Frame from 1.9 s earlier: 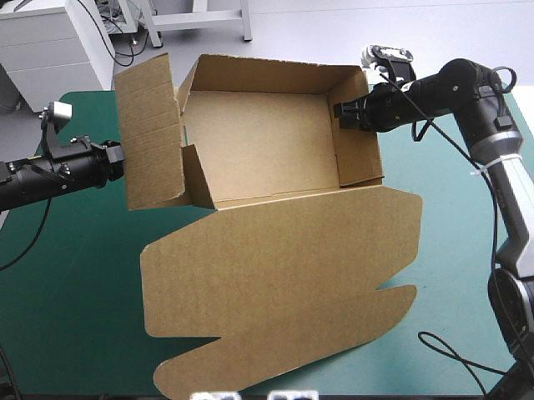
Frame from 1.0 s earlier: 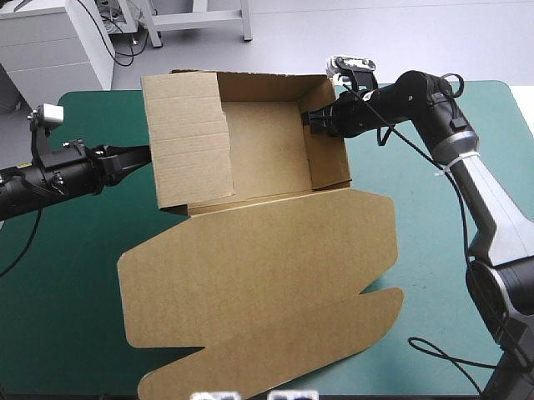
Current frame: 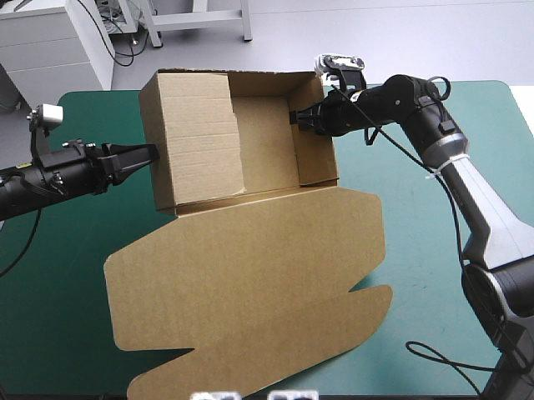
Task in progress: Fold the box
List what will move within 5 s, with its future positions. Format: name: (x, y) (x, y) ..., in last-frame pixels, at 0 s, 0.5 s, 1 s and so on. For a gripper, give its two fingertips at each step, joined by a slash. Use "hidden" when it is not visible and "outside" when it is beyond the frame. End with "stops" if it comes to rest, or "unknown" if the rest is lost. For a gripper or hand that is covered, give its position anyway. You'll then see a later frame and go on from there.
brown cardboard box: (244, 225) (240, 229) (232, 237) (219, 249) (212, 255) (212, 256) (219, 244) (218, 244) (214, 246) (212, 248) (216, 242)
left gripper: (155, 148)/(157, 155) (156, 151)/(157, 158) (151, 166)/(152, 173) (128, 193)/(128, 201) (108, 211)/(108, 218) (112, 204)/(113, 210) (133, 181)/(135, 188) (125, 187)/(126, 194) (112, 198)/(113, 204) (101, 206)/(102, 212) (113, 186)/(114, 193)
right gripper: (299, 125)/(304, 127) (293, 133)/(298, 134) (280, 140)/(285, 141) (262, 155)/(267, 155) (249, 167)/(254, 167) (250, 168)/(255, 168) (256, 150)/(261, 150) (253, 150)/(258, 150) (248, 153)/(253, 153) (244, 156)/(249, 156) (256, 147)/(261, 148)

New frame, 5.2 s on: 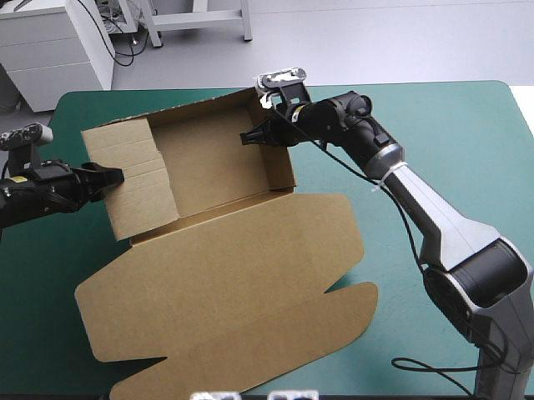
brown cardboard box: (219, 238) (233, 231) (236, 230) (222, 225) (201, 227) (197, 232) (217, 242) (241, 246) (243, 257) (244, 268) (245, 268)
left gripper: (122, 173)/(123, 180) (149, 157)/(151, 165) (154, 161)/(155, 169) (148, 166)/(150, 174) (127, 183)/(128, 191) (111, 197)/(112, 204) (134, 197)/(134, 204) (167, 196)/(169, 202) (178, 206)/(191, 211) (188, 216)/(212, 220) (178, 193)/(205, 198)
right gripper: (263, 142)/(268, 143) (275, 133)/(280, 134) (276, 131)/(281, 132) (264, 130)/(269, 131) (243, 134)/(248, 135) (239, 143)/(244, 143) (265, 154)/(270, 154) (298, 159)/(304, 159) (301, 180)/(312, 180) (304, 201)/(319, 201) (300, 162)/(322, 162)

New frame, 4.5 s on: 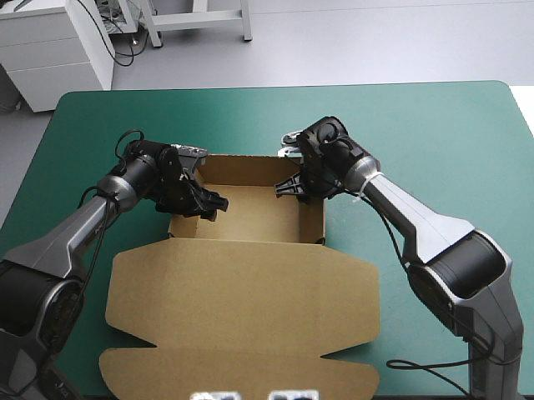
brown cardboard box: (244, 268) (245, 268) (246, 267) (246, 267) (246, 267) (248, 269) (257, 277) (301, 250) (421, 227) (448, 242) (453, 245)
left gripper: (189, 217)/(212, 220) (178, 193)/(205, 198) (167, 173)/(197, 178) (108, 160)/(137, 168) (88, 270)/(103, 305) (88, 330)/(102, 371) (92, 343)/(107, 383) stops
right gripper: (304, 202)/(319, 202) (300, 163)/(321, 162) (303, 126)/(329, 125) (313, 127)/(340, 126) (313, 160)/(338, 161) (312, 201)/(333, 201) (319, 218)/(326, 217) (359, 185)/(364, 185) (503, 177)/(508, 178) (529, 201)/(530, 202) (532, 186)/(532, 190)

